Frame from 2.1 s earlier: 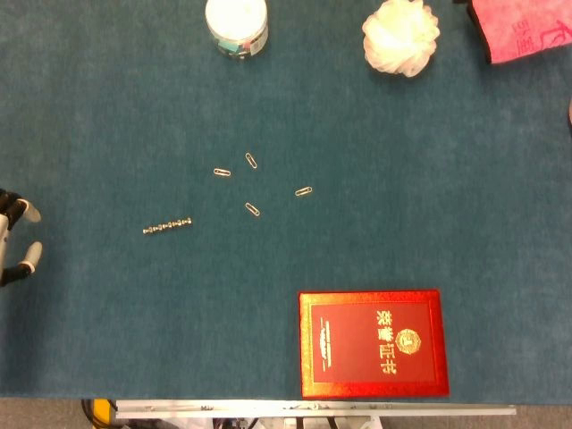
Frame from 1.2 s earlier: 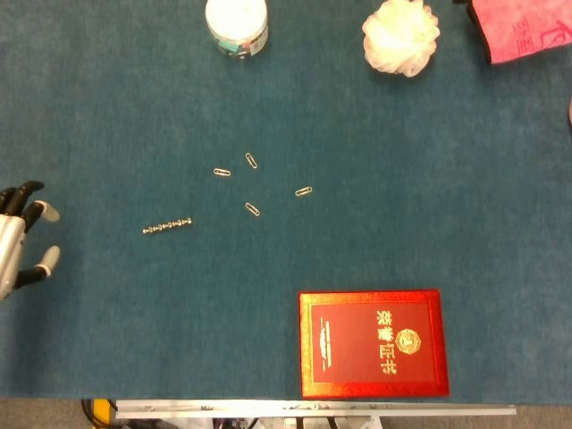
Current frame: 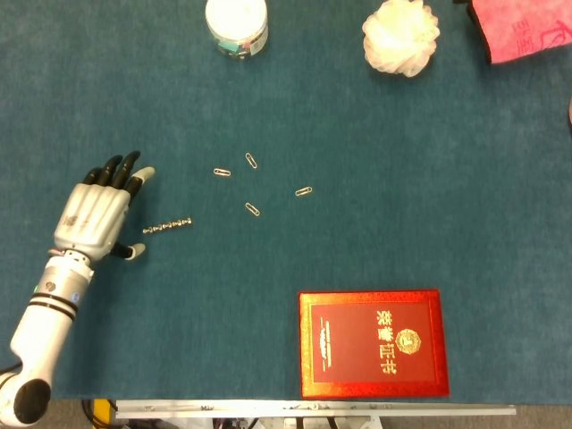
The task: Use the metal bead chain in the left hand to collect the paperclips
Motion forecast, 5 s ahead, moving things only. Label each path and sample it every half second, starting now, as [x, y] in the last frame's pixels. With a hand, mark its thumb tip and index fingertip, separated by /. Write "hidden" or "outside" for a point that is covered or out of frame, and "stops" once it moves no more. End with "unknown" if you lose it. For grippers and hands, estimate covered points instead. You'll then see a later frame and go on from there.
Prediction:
metal bead chain: [167, 226] [167, 226] [168, 222] [168, 216] [168, 215] [168, 214] [168, 213] [168, 213] [169, 213] [174, 211] [181, 211]
left robot hand: [143, 247]/[152, 171] [152, 239]/[161, 165] [153, 231]/[162, 157] [153, 224]/[158, 160] [152, 229]/[154, 188] [153, 221]/[151, 202] [153, 216]/[150, 207] [154, 217]/[151, 208] [156, 218]/[153, 209] [161, 218]/[156, 211] [168, 218]/[163, 211]

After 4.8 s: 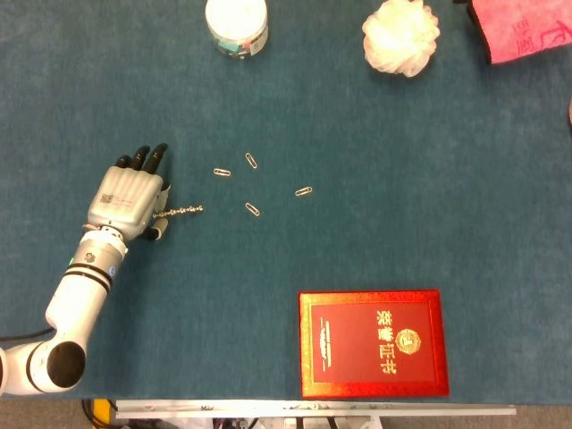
metal bead chain: [178, 212] [187, 210] [198, 210] [211, 211] [225, 211] [232, 207] [222, 189] [212, 179] [218, 174] [226, 171] [240, 168]
paperclip: [252, 209] [252, 209] [252, 209] [252, 209] [252, 209] [253, 209] [241, 191] [231, 179] [229, 177] [235, 174] [249, 170]
paperclip: [222, 173] [222, 173] [222, 173] [222, 173] [222, 173] [222, 173] [222, 173] [222, 174] [225, 176] [229, 173] [243, 170]
left robot hand: [164, 219]/[159, 212] [173, 217]/[168, 209] [184, 215]/[179, 207] [200, 216]/[195, 207] [214, 214]/[210, 206] [221, 213]/[216, 204] [212, 195]/[208, 186] [204, 183]/[200, 174] [214, 177]/[211, 168] [225, 174]/[223, 165] [239, 171]/[237, 162]

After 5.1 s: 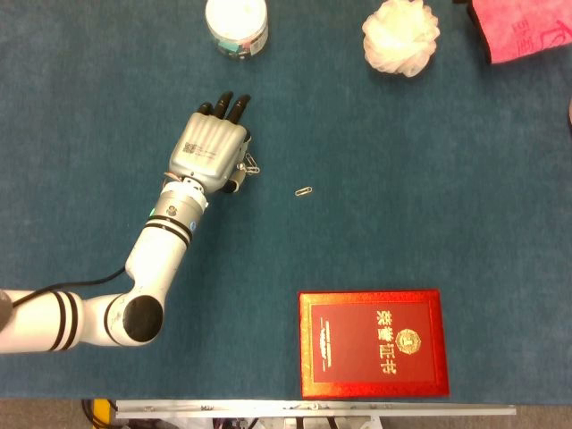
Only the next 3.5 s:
metal bead chain: [243, 167] [250, 165] [244, 166] [213, 171] [175, 195] [161, 218] [142, 237] [142, 237]
paperclip: [252, 170] [258, 168] [253, 169] [224, 172] [186, 195] [170, 226] [141, 267] [141, 267]
paperclip: [246, 170] [252, 167] [247, 169] [217, 172] [180, 196] [164, 226] [139, 264] [139, 264]
paperclip: [251, 161] [250, 162] [244, 163] [214, 167] [176, 192] [162, 222] [141, 265] [141, 265]
left robot hand: [242, 171]/[240, 162] [248, 168]/[246, 160] [243, 170]/[240, 161] [212, 176]/[209, 167] [173, 199]/[169, 190] [156, 217]/[153, 204] [120, 227]/[124, 197] [89, 237]/[92, 206]

